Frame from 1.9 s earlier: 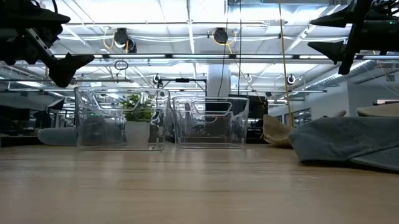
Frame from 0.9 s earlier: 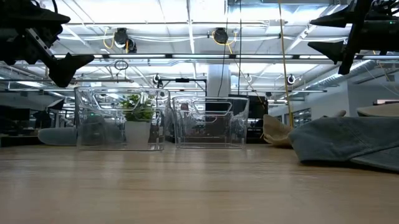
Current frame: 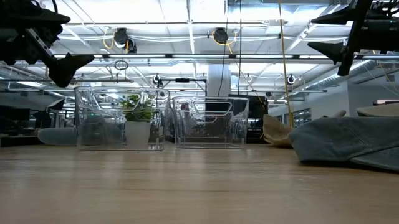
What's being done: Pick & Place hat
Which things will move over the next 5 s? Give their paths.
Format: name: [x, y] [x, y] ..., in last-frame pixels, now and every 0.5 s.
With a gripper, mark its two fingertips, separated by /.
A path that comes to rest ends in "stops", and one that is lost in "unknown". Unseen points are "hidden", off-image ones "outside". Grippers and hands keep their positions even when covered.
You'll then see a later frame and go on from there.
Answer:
robot's right gripper: [310, 30]/[307, 49] [310, 28]/[308, 45] [302, 13]/[307, 27] outside outside outside outside outside outside [262, 7]/[270, 9] [261, 12]/[269, 19]

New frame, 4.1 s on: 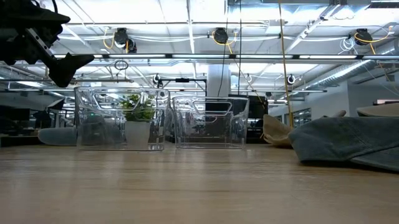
robot's right gripper: outside [262, 7]/[269, 11] [261, 13]/[269, 21] [268, 20]/[275, 32] [270, 36]/[276, 46] [281, 46]/[284, 53] [298, 69]/[295, 72] [289, 88]/[289, 88] [294, 109]/[293, 107] [296, 124]/[295, 122] [303, 139]/[301, 134]

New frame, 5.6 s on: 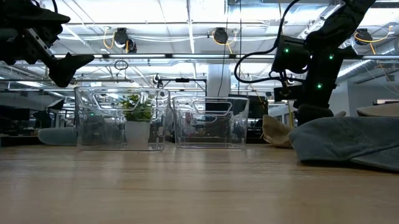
tan baseball cap: [302, 131] [299, 127] [304, 117] [304, 102] [299, 83] [291, 57] [281, 38] [261, 40] [236, 49] [222, 58] [215, 65]
robot's right gripper: [300, 135]/[300, 135] [291, 114]/[291, 114] [293, 91]/[293, 91] [295, 73]/[295, 73] [289, 45]/[289, 45] [286, 23]/[286, 23] [281, 5]/[281, 5] [265, 5]/[265, 5] [236, 18]/[236, 18] [223, 25]/[223, 25] [219, 20]/[219, 20]

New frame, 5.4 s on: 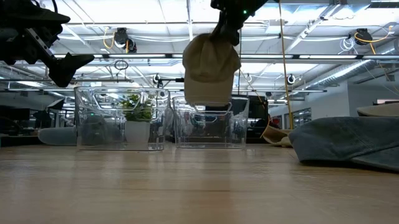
tan baseball cap: [210, 70] [208, 85] [207, 100] [205, 112] stops
robot's right gripper: [215, 35]/[215, 34] [210, 61]/[210, 61] [211, 76]/[211, 75] [214, 71]/[215, 63] [218, 62]/[220, 52] [223, 57]/[227, 47] [233, 43]/[240, 36] [237, 19]/[245, 18] [257, 10]/[266, 21] outside/[306, 13] outside

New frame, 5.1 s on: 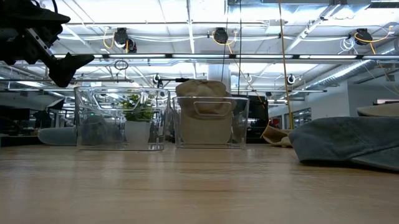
tan baseball cap: [384, 112] [384, 112] [384, 112] [384, 112] [384, 112] [384, 112] [384, 112] [385, 111] [385, 111] [386, 111] [383, 96]
gray denim cap: [349, 142] [349, 142] [349, 142] [349, 142] [349, 142] [349, 142] [350, 142] [352, 142] [354, 141] [356, 141] [357, 140]

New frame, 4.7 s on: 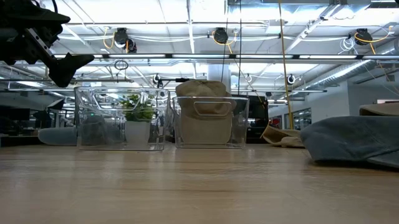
tan baseball cap: [386, 111] [381, 86] [377, 62] [348, 55] [319, 49] [269, 43] [236, 40] [225, 37] [213, 34] [214, 16] [219, 14]
robot's left gripper: [94, 58]/[68, 21] [94, 58]/[68, 21] [94, 59]/[68, 21] [94, 58]/[68, 21] [94, 58]/[69, 21] [98, 59]/[77, 25] [99, 53]/[84, 12] [98, 35]/outside [103, 18]/outside outside outside
robot's right gripper: outside outside outside outside [362, 31]/[362, 31] [290, 22]/[290, 22] [246, 20]/[246, 20] [241, 25]/[241, 25] [234, 22]/[234, 22] [236, 7]/[236, 7] [242, 3]/[242, 3]

